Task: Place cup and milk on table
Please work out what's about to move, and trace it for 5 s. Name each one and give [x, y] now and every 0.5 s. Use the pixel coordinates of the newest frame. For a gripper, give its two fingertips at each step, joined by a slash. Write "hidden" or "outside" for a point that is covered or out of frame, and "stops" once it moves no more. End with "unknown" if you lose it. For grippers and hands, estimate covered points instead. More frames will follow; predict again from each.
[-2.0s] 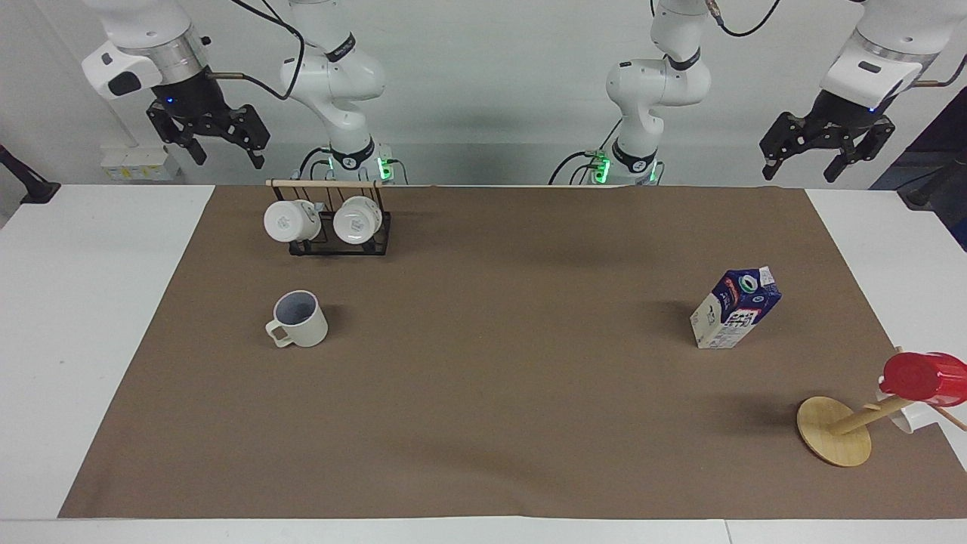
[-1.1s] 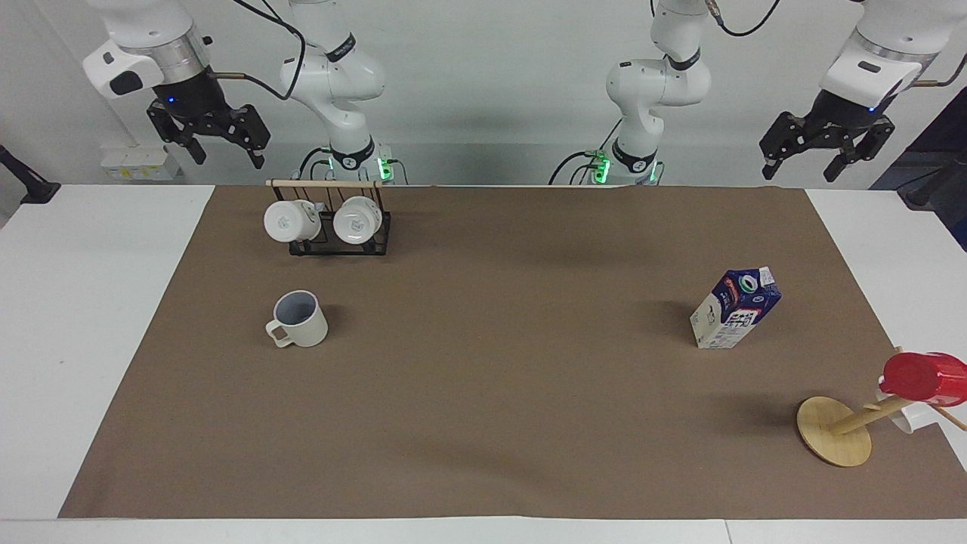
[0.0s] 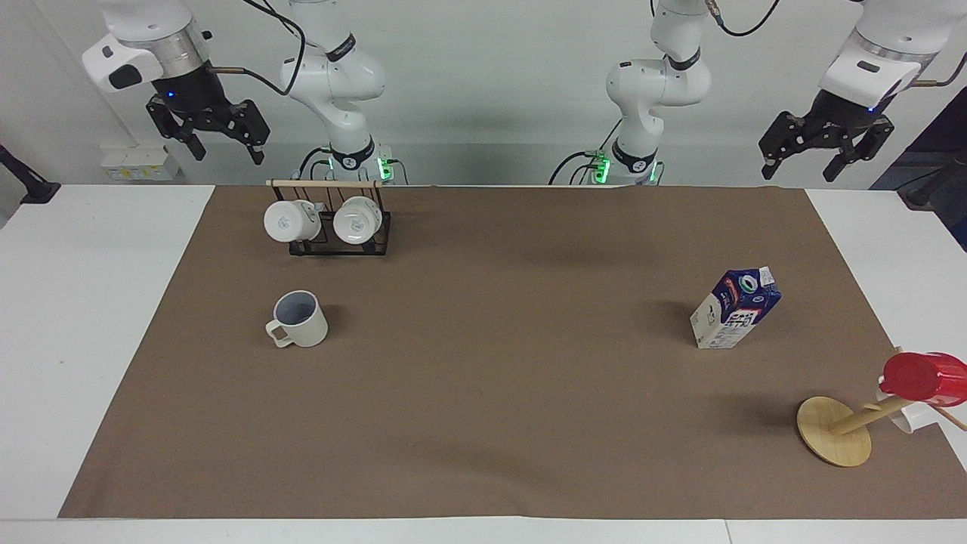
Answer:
white mug with dark interior: [299, 319] [299, 319] [299, 319] [299, 319] [299, 319] [299, 319] [299, 319] [298, 318] [294, 314] [313, 303] [360, 287]
left gripper: [199, 159]/[258, 163] [199, 159]/[258, 163] [197, 167]/[256, 171] [234, 208]/[293, 209] [267, 260]/[319, 257] [287, 295]/[335, 292] [294, 308]/[339, 303] [301, 312]/[331, 308] [304, 308]/[321, 309] [324, 296]/[341, 298] [372, 278]/[389, 279]
right gripper: [768, 178]/[829, 181] [768, 178]/[829, 181] [768, 179]/[830, 182] [773, 201]/[836, 203] [765, 245]/[825, 246] [753, 284]/[810, 286] [736, 293]/[787, 295] [738, 294]/[783, 296] [746, 293]/[788, 294] stops

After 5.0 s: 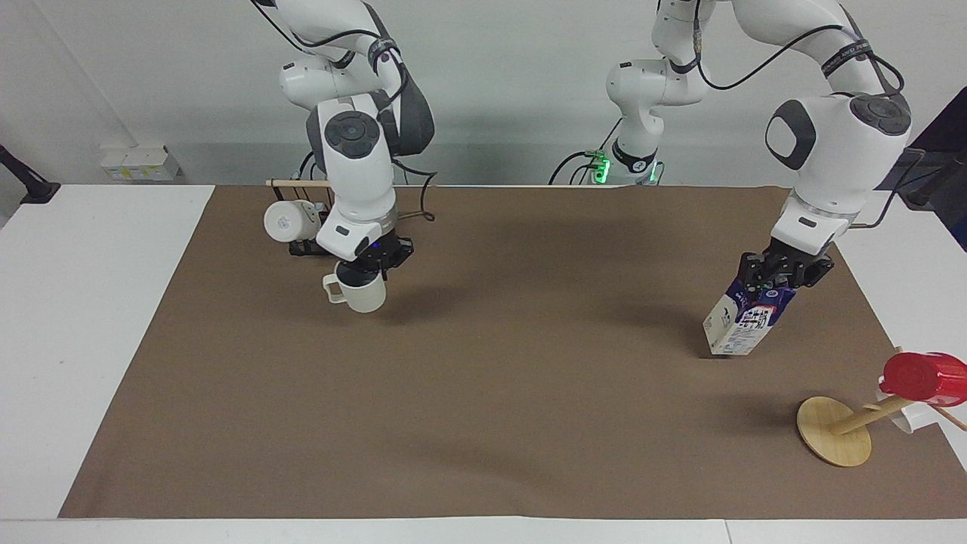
white mug with dark interior: [357, 287] [434, 278] [471, 295] [485, 304] stops
blue and white milk carton: [749, 313] [754, 307] [750, 291] [752, 289] [750, 289] [739, 289] [683, 285] [633, 277] [585, 279] [565, 288] [549, 295]
left gripper: [369, 278]/[385, 280] [444, 269]/[460, 271] [482, 284]/[497, 287] [494, 292]/[510, 297] [496, 294]/[511, 299] [497, 295]/[513, 299] [483, 296]/[524, 287] [413, 276]/[463, 272] [332, 263]/[387, 266] [254, 247]/[310, 246] [223, 216]/[280, 221]
right gripper: [749, 292]/[793, 290] [755, 281]/[801, 279] [751, 264]/[797, 262] [754, 261]/[799, 260] [751, 261]/[797, 260] [740, 260]/[786, 258] [683, 258]/[727, 257] [631, 247]/[674, 246] [581, 250]/[623, 249] [559, 263]/[600, 262] [541, 275]/[581, 274]

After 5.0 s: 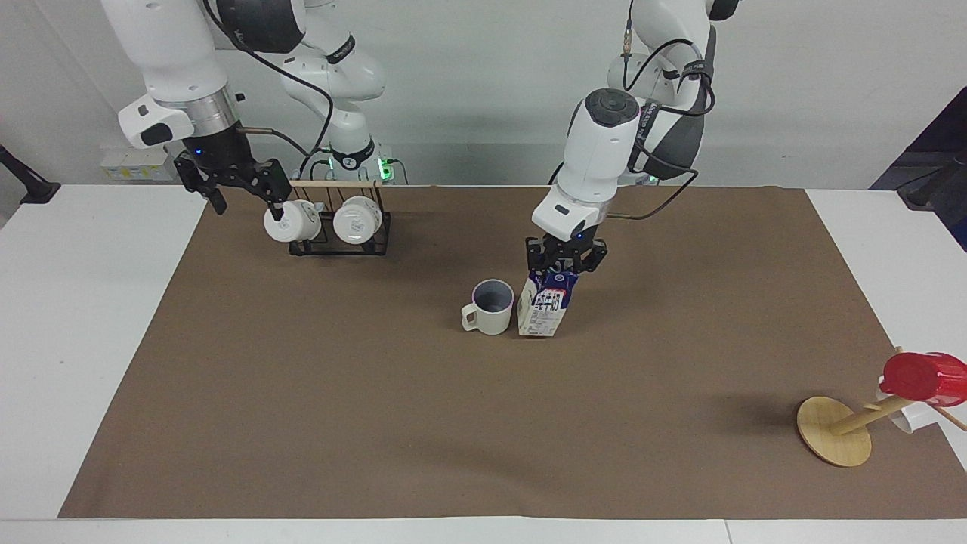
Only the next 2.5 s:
left gripper: [221, 213]/[278, 219] [183, 175]/[240, 183] [198, 172]/[254, 180] [219, 171]/[276, 176] stops
right gripper: [539, 277]/[579, 275] [535, 279]/[573, 278] [532, 282]/[581, 285] [583, 257]/[638, 260] [673, 217]/[731, 219] [722, 195]/[783, 199]

